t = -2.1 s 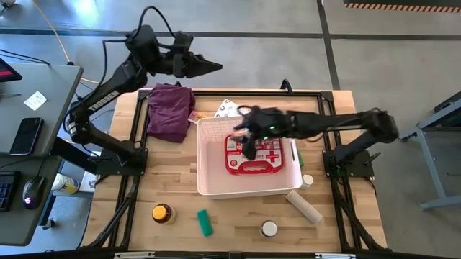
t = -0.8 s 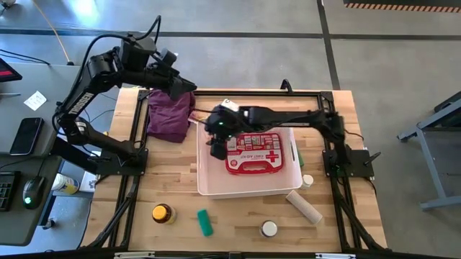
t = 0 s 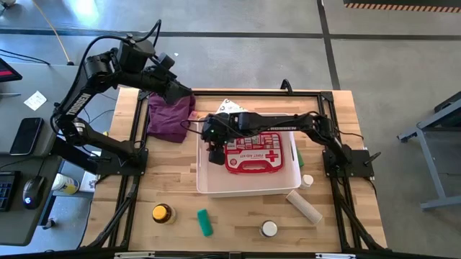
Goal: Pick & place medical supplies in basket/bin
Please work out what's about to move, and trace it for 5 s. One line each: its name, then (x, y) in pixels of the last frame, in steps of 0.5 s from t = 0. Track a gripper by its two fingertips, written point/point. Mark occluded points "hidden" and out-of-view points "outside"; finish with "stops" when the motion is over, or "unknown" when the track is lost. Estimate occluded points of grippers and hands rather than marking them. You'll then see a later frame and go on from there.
robot's right gripper: (208, 151)/(209, 144) (210, 155)/(211, 148) (209, 155)/(210, 147) (211, 160)/(212, 151) (210, 162)/(211, 152) (208, 162)/(209, 150) (209, 155)/(210, 142) (213, 168)/(212, 158) (212, 158)/(212, 157) (214, 166)/(214, 166) (215, 166)/(215, 166)

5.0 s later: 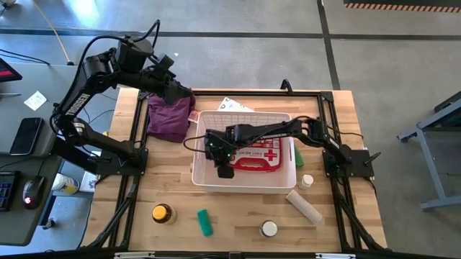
robot's left gripper: (191, 92)/(193, 94) (191, 92)/(193, 94) (191, 92)/(193, 94) (191, 92)/(193, 94) (191, 92)/(193, 94) (191, 93)/(193, 94) (191, 92)/(193, 94) (191, 92)/(193, 94) (191, 92)/(193, 94) (193, 85)/(196, 88) (201, 78)/(204, 81)
robot's right gripper: (215, 166)/(215, 166) (215, 162)/(215, 162) (215, 155)/(215, 155) (213, 151)/(213, 151) (212, 144)/(212, 144) (211, 141)/(211, 141) (211, 139)/(211, 139) (211, 141)/(211, 141) (213, 142)/(213, 142) (217, 131)/(217, 131) (214, 133)/(214, 133)

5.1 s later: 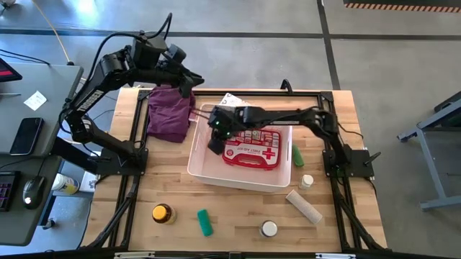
robot's left gripper: (201, 77)/(204, 80) (199, 71)/(203, 74) (199, 72)/(203, 74) (199, 72)/(203, 75) (199, 74)/(203, 77) (199, 75)/(203, 77) (200, 74)/(203, 77) (198, 68)/(202, 71) (199, 58)/(203, 62) stops
robot's right gripper: (214, 137)/(214, 137) (212, 148)/(212, 148) (213, 140)/(213, 140) (213, 141)/(213, 141) (213, 140)/(213, 140) (213, 139)/(213, 139) (211, 137)/(211, 137) (224, 112)/(224, 112) (230, 102)/(232, 96) (228, 112)/(229, 106) (228, 111)/(228, 109)

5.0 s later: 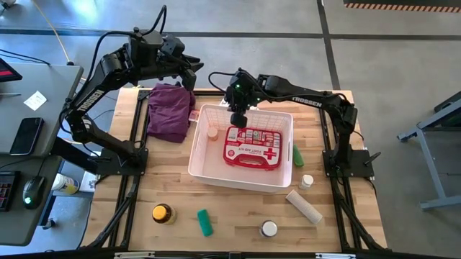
robot's left gripper: (200, 60)/(203, 64) (200, 60)/(204, 64) (200, 60)/(203, 64) (199, 60)/(203, 64) (192, 65)/(196, 68) (202, 87)/(204, 91) (183, 144)/(185, 150) (183, 170)/(187, 185) (173, 185)/(178, 205) (152, 195)/(159, 216) (151, 204)/(161, 222)
robot's right gripper: (228, 111)/(228, 109) (227, 110)/(227, 110) (223, 114)/(223, 114) (223, 115)/(223, 111) (231, 107)/(233, 100) (259, 139)/(260, 131) (271, 154)/(273, 145) (276, 152)/(278, 143) (278, 156)/(281, 147) stops

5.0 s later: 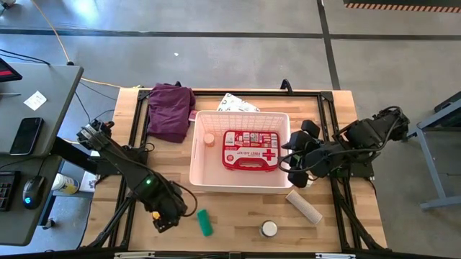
brown bottle with yellow cap: (164, 214) (164, 214) (164, 214) (164, 214) (162, 213) (160, 212) (184, 196) (205, 162) (218, 140) (218, 140) (215, 141)
robot's left gripper: (151, 204)/(161, 222) (153, 205)/(164, 221) (152, 205)/(164, 220) (155, 208)/(164, 221) (156, 210)/(163, 219) (152, 210)/(158, 220) (167, 186)/(172, 197) (190, 143)/(196, 153) (209, 137)/(212, 149) (210, 133)/(212, 145) (202, 127)/(203, 139)

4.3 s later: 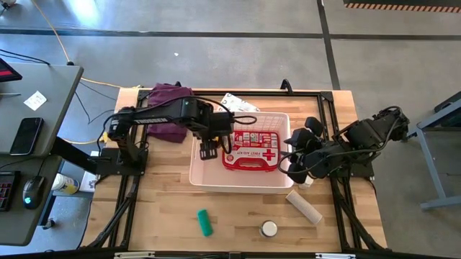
brown bottle with yellow cap: (220, 140) (216, 140) (212, 141) (211, 143) (212, 145) (212, 146) stops
robot's left gripper: (211, 132)/(213, 144) (208, 129)/(209, 141) (197, 129)/(198, 141) (202, 133)/(203, 145) (206, 136)/(205, 148) (207, 138)/(207, 149) (208, 137)/(207, 149) (207, 138)/(207, 150) (207, 138)/(207, 154) (214, 135)/(213, 151) (216, 139)/(216, 152)
robot's right gripper: (281, 152)/(284, 143) (282, 151)/(286, 142) (282, 149)/(286, 140) (281, 144)/(285, 135) (281, 145)/(285, 136) (280, 145)/(285, 136) (281, 147)/(285, 138) (280, 150)/(284, 141) (282, 148)/(285, 139) (282, 139)/(286, 130) (280, 138)/(285, 129)

